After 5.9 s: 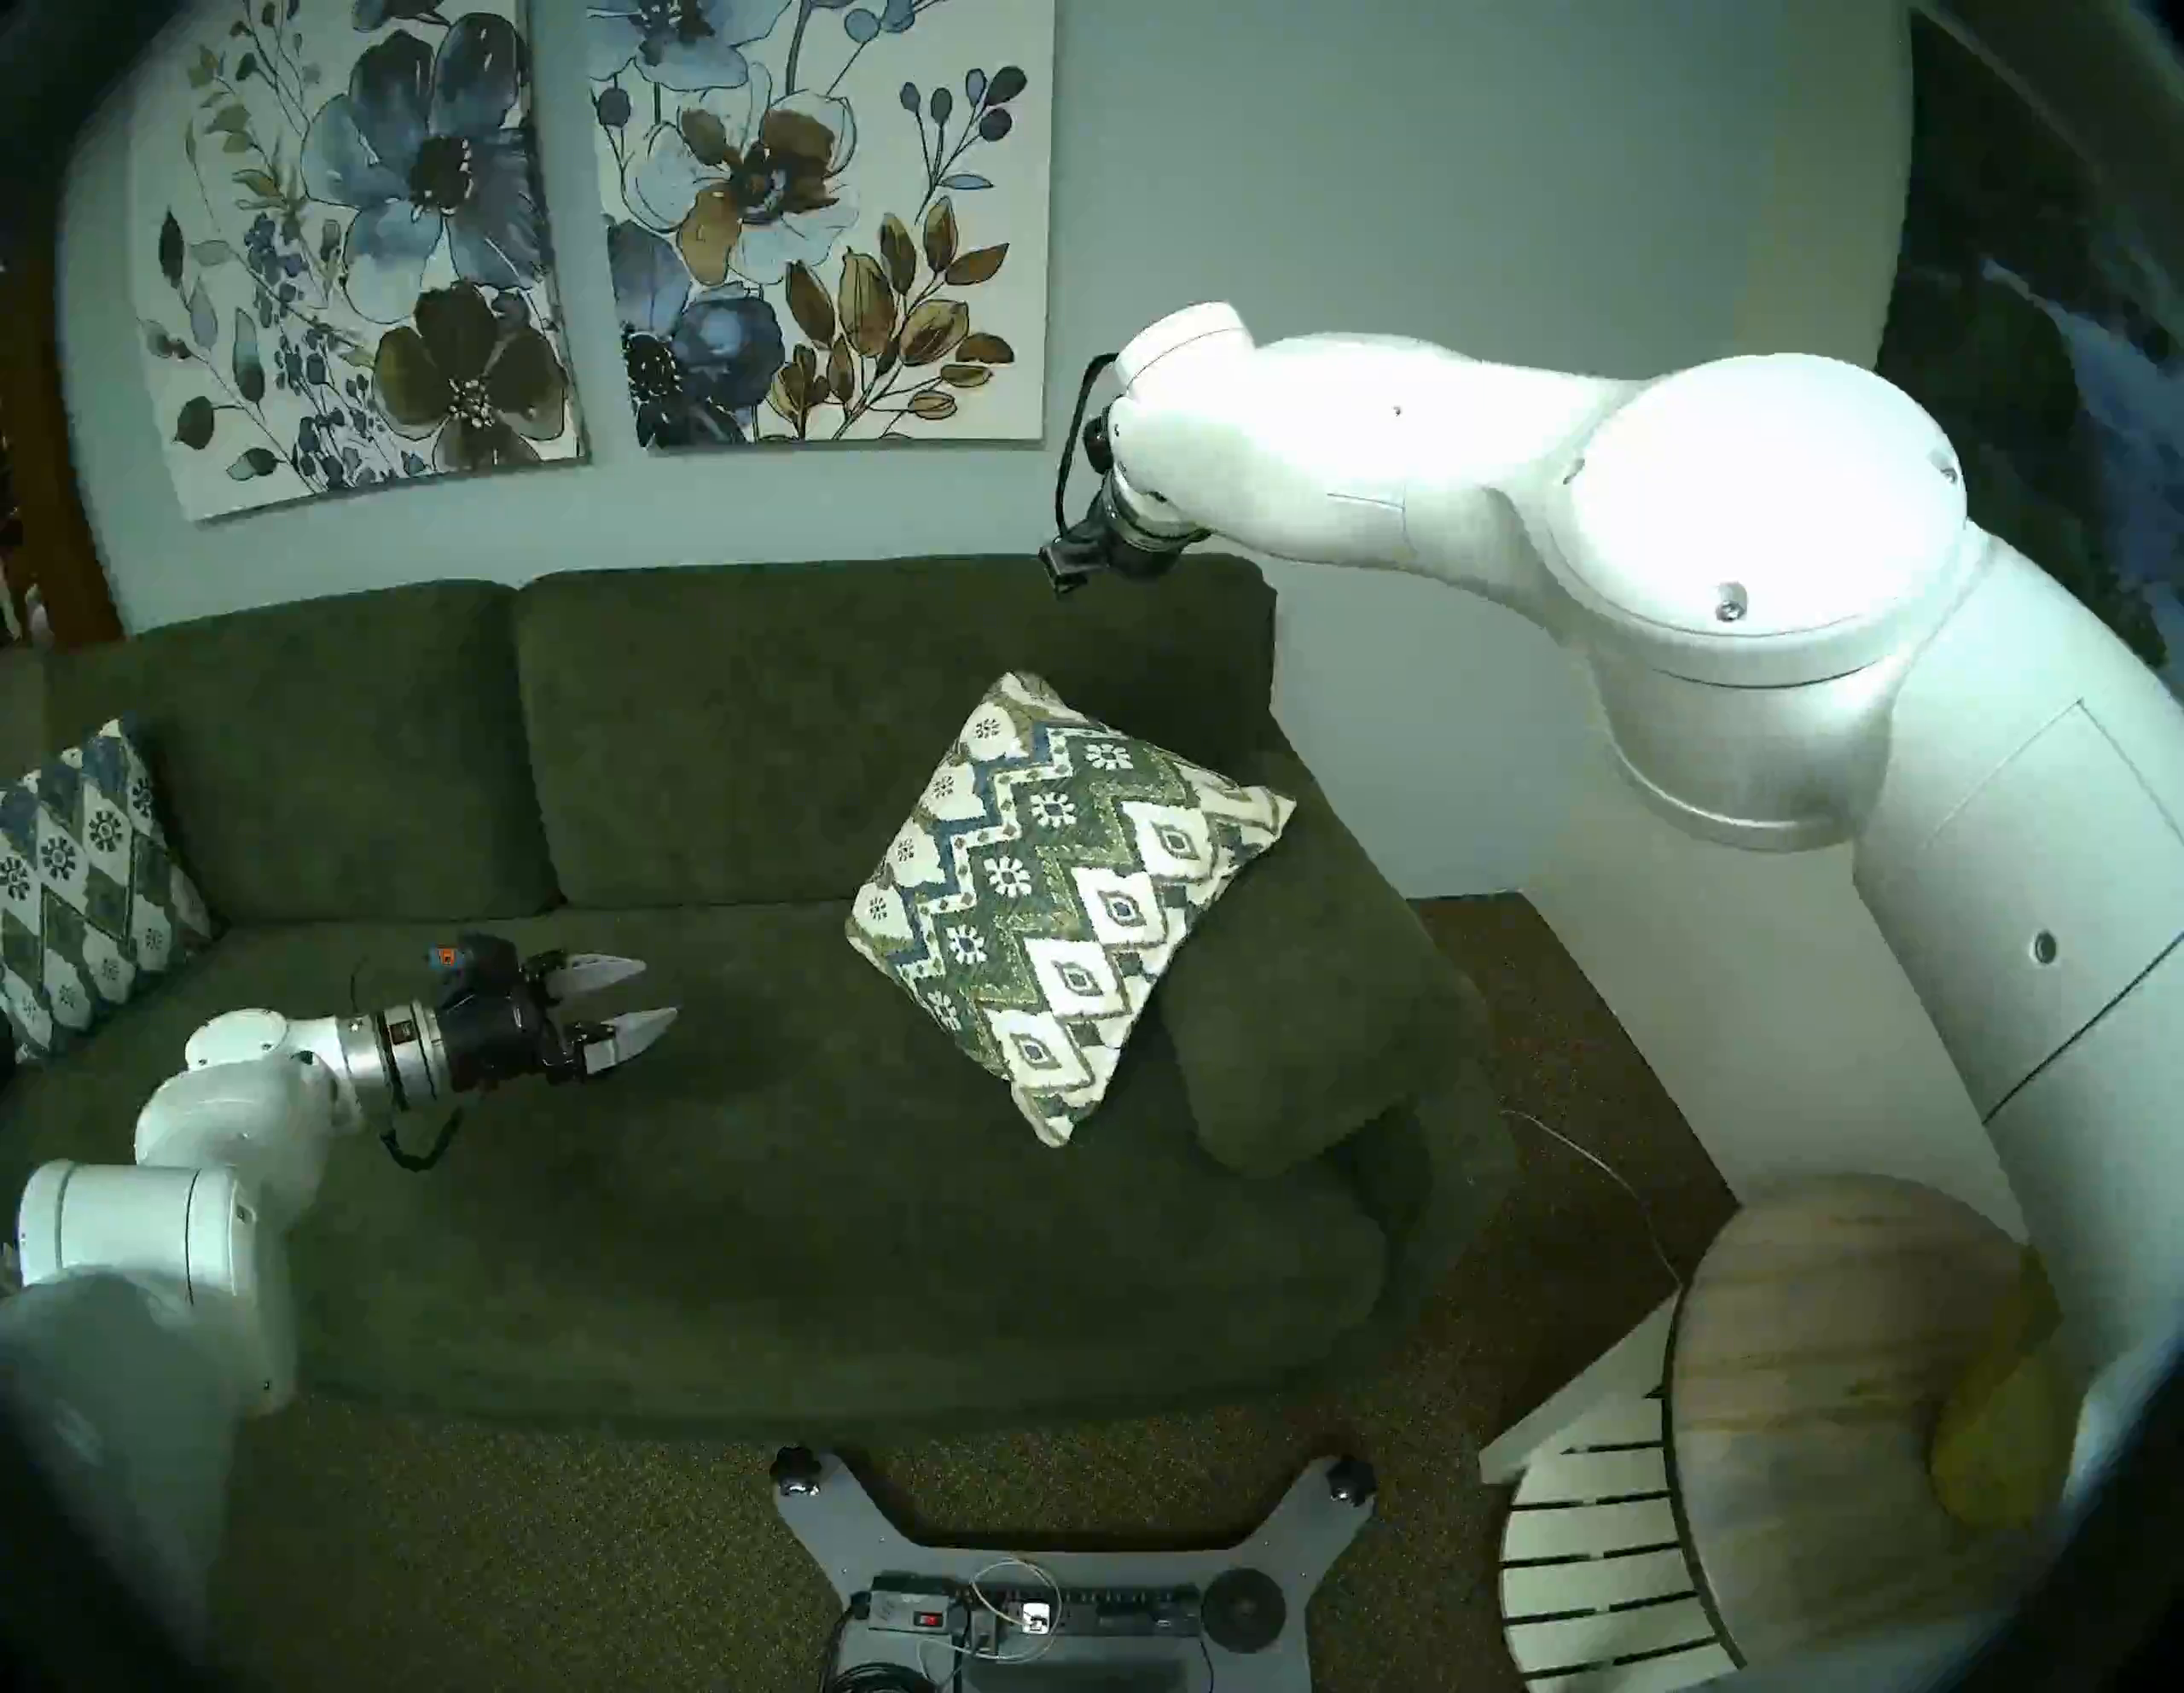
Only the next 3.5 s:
robot's right gripper: (1157, 532)/(1073, 565) (1055, 613)/(976, 657) (1049, 704)/(975, 755) (1079, 723)/(1005, 777) (1068, 755)/(994, 814) (1062, 723)/(982, 787) (1182, 807)/(1102, 869) (1230, 890)/(1143, 951)

